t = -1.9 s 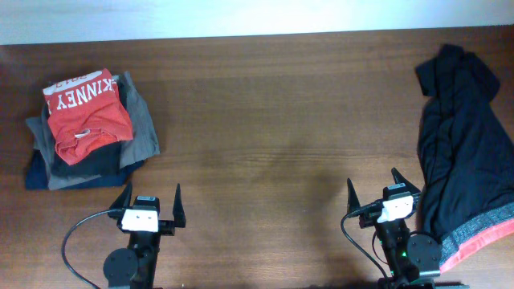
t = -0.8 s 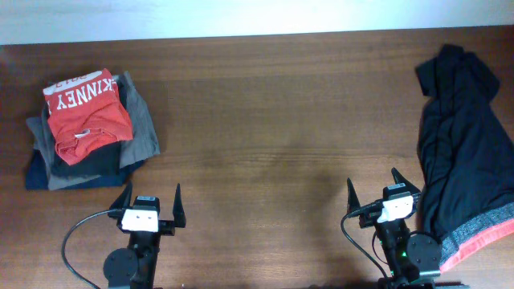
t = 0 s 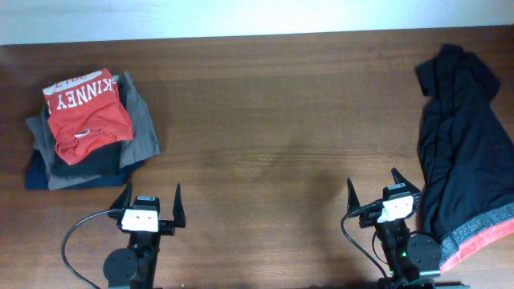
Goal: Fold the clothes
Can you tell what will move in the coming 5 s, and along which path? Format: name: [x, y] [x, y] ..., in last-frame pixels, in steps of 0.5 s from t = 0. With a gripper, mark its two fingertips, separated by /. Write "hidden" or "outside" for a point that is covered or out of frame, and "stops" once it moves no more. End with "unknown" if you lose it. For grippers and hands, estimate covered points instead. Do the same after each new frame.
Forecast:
black leggings with red waistband: [468, 157] [468, 157] [468, 157] [468, 157] [468, 157] [468, 157] [440, 150] [404, 141] [383, 143] [362, 144] [347, 142]
robot's left gripper: [133, 182]/[178, 185] [133, 182]/[178, 185] [134, 182]/[177, 184] [128, 176]/[173, 176] [139, 167]/[181, 169] [140, 167]/[182, 168] [140, 167]/[182, 168] [139, 161]/[181, 163] [156, 158]/[194, 163] [199, 162]/[230, 166] [226, 162]/[254, 162]
robot's right gripper: [350, 179]/[392, 169] [350, 179]/[392, 169] [350, 179]/[391, 170] [372, 170]/[417, 170] [389, 170]/[429, 186] [427, 201]/[456, 231] [431, 215]/[432, 216] [336, 153]/[336, 154] [354, 134]/[373, 138] [395, 148]/[419, 159] [394, 149]/[419, 160]

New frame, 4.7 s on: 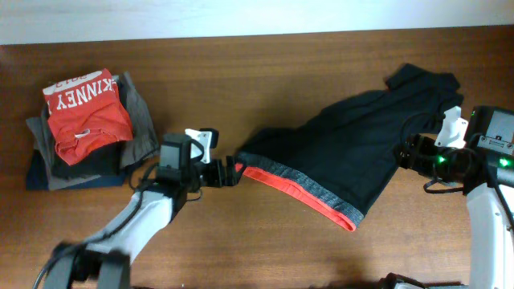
black leggings with red waistband: [353, 144] [343, 141] [333, 137] [299, 124] [291, 121] [291, 121] [291, 122] [290, 122] [287, 121] [283, 121] [281, 120]
robot's left gripper: [217, 163]/[246, 164] [237, 163]/[253, 163] [236, 151]/[236, 151] [185, 135]/[213, 124] [222, 175]/[254, 168] [233, 177]/[258, 165] [247, 176]/[250, 174] [241, 174]/[241, 174] [194, 169]/[206, 160] [207, 187]/[235, 166] [209, 179]/[230, 161]

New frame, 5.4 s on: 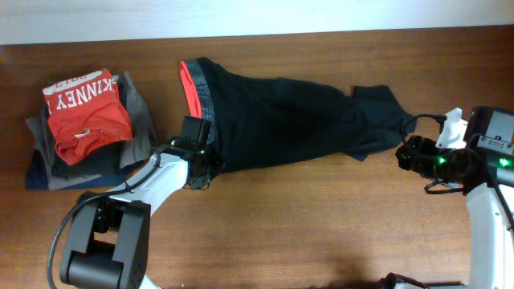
black leggings with red waistband: [281, 119] [261, 133] [253, 135] [251, 135] [267, 128] [267, 131] [269, 131] [271, 132] stops
robot's left gripper: [216, 170]/[216, 170] [181, 189]/[181, 188] [166, 188]/[166, 188] stops
robot's right gripper: [397, 152]/[423, 163] [391, 147]/[416, 158] [375, 150]/[393, 160] [370, 150]/[371, 150] [425, 80]/[439, 87] [381, 125]/[399, 134] [363, 143]/[375, 147] [418, 153]/[418, 153] [424, 152]/[440, 162] [403, 173]/[422, 186] [408, 177]/[412, 180]

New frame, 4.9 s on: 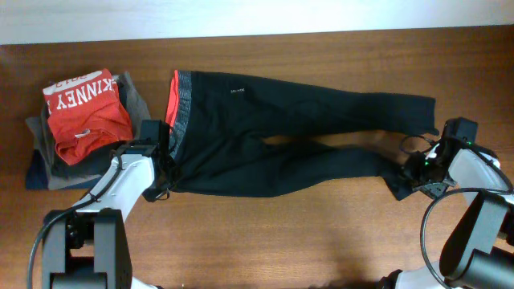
black leggings with red waistband: [273, 133] [276, 132] [277, 135] [280, 143] [285, 152] [283, 153] [283, 154] [283, 154] [284, 155] stops
robot's left gripper: [165, 187]/[165, 187] [165, 187]/[165, 187] [165, 187]/[166, 187] [169, 201]/[169, 200] [167, 216]/[168, 216] [157, 196]/[178, 187] [156, 191]/[179, 180] [171, 166]/[194, 157] [175, 172]/[198, 163] stops
robot's right gripper: [402, 175]/[417, 186] [439, 149]/[439, 149] [451, 159]/[451, 160] [458, 151]/[458, 152] [439, 190]/[445, 194] [427, 144]/[442, 155] [431, 119]/[447, 130] [419, 124]/[434, 134] [425, 125]/[426, 125] [455, 100]/[457, 101] [432, 119]/[446, 129]

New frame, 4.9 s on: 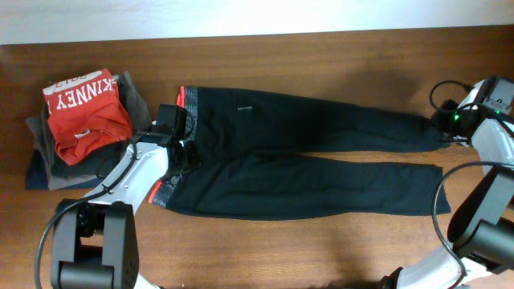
robot's left gripper: [175, 170]/[197, 162] [175, 169]/[197, 160] [175, 168]/[197, 160] [175, 168]/[197, 160] [173, 176]/[197, 167] [169, 196]/[194, 188] [160, 203]/[186, 193] [152, 212]/[175, 195] [157, 209]/[174, 196] [163, 205]/[173, 197] [168, 203]/[168, 203]
robot's right gripper: [432, 117]/[447, 127] [441, 119]/[456, 129] [427, 128]/[440, 137] [443, 102]/[456, 110] [432, 129]/[457, 144] [430, 148]/[457, 168] [410, 183]/[436, 205] stops

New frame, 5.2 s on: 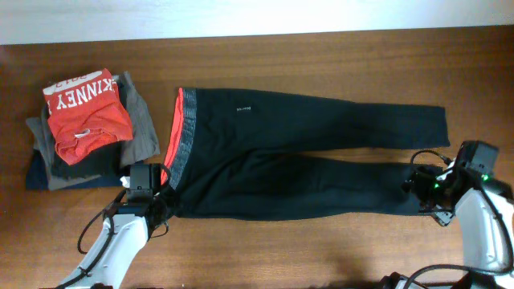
black leggings with red waistband: [288, 156] [287, 157] [287, 157] [282, 162] [281, 160] [287, 143] [283, 138] stops
robot's left gripper: [168, 206]/[168, 206] [168, 209]/[168, 209] [167, 210]/[168, 209] [161, 213]/[161, 212] [154, 209]/[155, 208] [155, 156]/[156, 156] [162, 134]/[163, 134] [163, 123]/[163, 123] [163, 122]/[166, 120] [162, 119]/[190, 104] [182, 134]/[191, 130]
robot's right gripper: [405, 185]/[429, 208] [418, 199]/[435, 223] [432, 205]/[432, 205] [454, 197]/[454, 197] [467, 191]/[467, 192] [466, 149]/[466, 149] [457, 126]/[457, 127] [448, 124]/[448, 124] [448, 111]/[453, 116] [422, 103]/[441, 119] [419, 123]/[425, 127]

